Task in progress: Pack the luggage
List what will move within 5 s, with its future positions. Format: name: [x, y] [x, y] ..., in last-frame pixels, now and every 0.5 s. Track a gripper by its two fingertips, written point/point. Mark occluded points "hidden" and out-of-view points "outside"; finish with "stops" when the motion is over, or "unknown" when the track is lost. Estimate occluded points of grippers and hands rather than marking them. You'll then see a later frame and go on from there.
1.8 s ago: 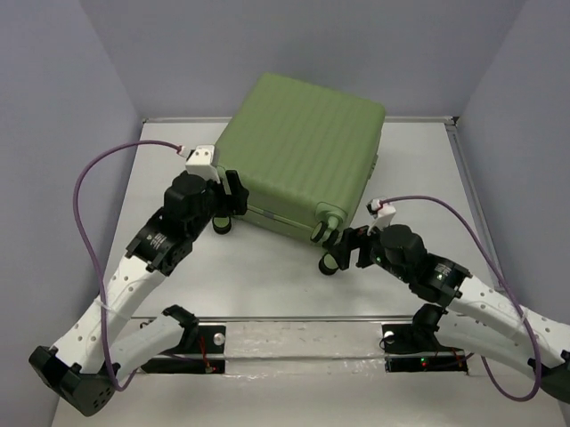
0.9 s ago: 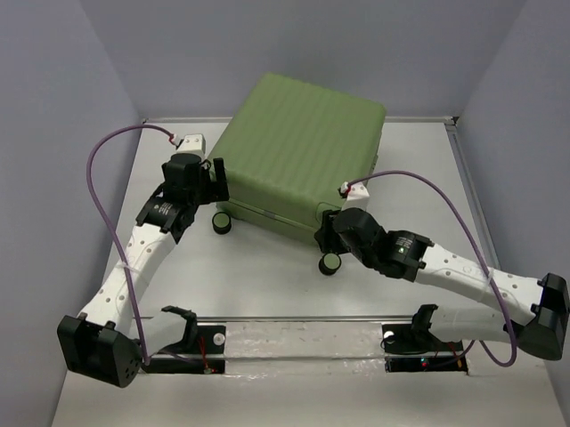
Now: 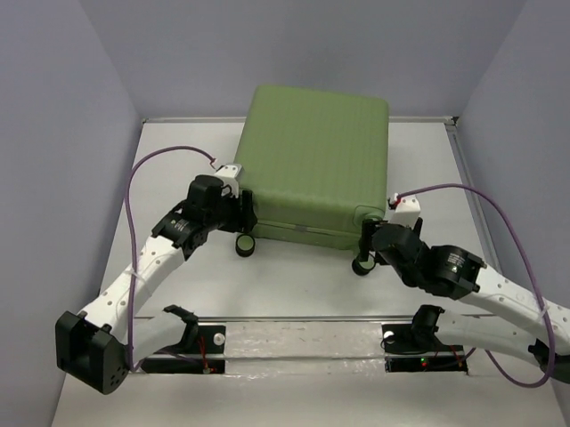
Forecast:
green hard-shell suitcase: [313, 172] [313, 172] [314, 173] [303, 168] stops
robot's left gripper: [237, 216]/[257, 220] [237, 216]/[257, 219] [243, 221]/[262, 225] [266, 243]/[287, 246] [274, 236]/[295, 238] [278, 233]/[300, 235] [285, 230]/[305, 229] [287, 231]/[310, 229] [285, 238]/[300, 231] [280, 238]/[291, 230] [274, 242]/[286, 234]
robot's right gripper: [362, 238]/[392, 237] [400, 181]/[400, 181] [391, 167]/[391, 167] [347, 119]/[351, 120] [322, 88]/[339, 94] [367, 193]/[367, 193] [375, 224]/[377, 224] [372, 221]/[377, 222] [372, 224]/[377, 224] [371, 225]/[377, 226] [369, 229]/[376, 230]

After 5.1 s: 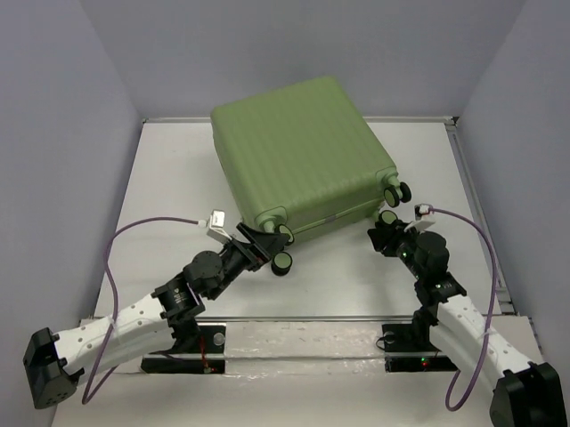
robot's left gripper: [275, 243]/[289, 235] [278, 238]/[294, 230] [264, 244]/[284, 236] [262, 245]/[287, 237] [273, 239]/[297, 231] [280, 239]/[291, 233] [280, 239]/[291, 233] [273, 237]/[286, 231] [271, 236]/[284, 231] stops
robot's right gripper: [369, 229]/[376, 229] [369, 228]/[376, 229] [368, 227]/[375, 228] [368, 228]/[375, 228] [367, 228]/[373, 229] [365, 229]/[372, 230] [369, 227]/[378, 228] [380, 218]/[392, 220] [379, 210]/[389, 211] [373, 205]/[380, 205] [374, 203]/[375, 203]

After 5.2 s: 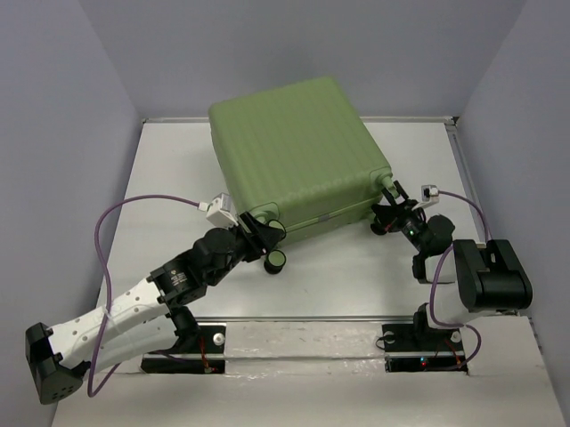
robot's left gripper: [268, 235]/[282, 230] [279, 231]/[294, 226] [289, 232]/[305, 227] [278, 228]/[293, 221] [279, 229]/[295, 221] [279, 230]/[294, 221] [274, 230]/[287, 218] [270, 230]/[281, 218] [244, 235]/[251, 227] [255, 248]/[270, 245] [265, 238]/[273, 237]
robot's right gripper: [374, 203]/[374, 203] [332, 229]/[332, 229] [259, 250]/[259, 250] [236, 267]/[252, 257] [267, 277]/[287, 261] [272, 238]/[298, 226] [259, 232]/[280, 220] [259, 222]/[275, 214] [272, 224]/[287, 216] [276, 226]/[291, 218] [277, 226]/[292, 218]

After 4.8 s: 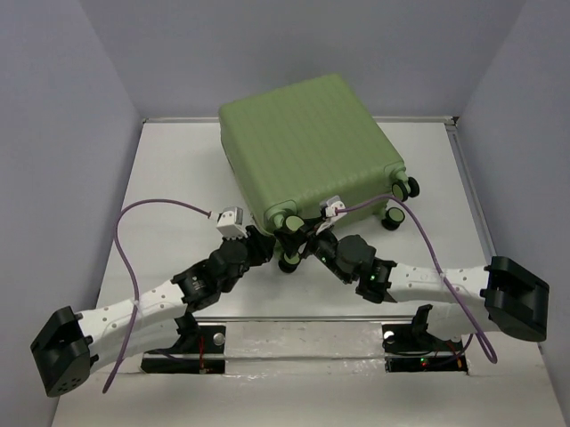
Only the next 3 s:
robot's left gripper: [262, 239]/[274, 238] [272, 239]/[272, 239] [263, 237]/[263, 237] [256, 227]/[257, 227] [184, 187]/[206, 175] [163, 196]/[186, 190] [163, 196]/[186, 196]
robot's right gripper: [277, 226]/[292, 218] [278, 225]/[293, 217] [286, 229]/[301, 222] [290, 235]/[304, 226] [261, 238]/[276, 226] [296, 217]/[323, 200] [368, 214]/[388, 199]

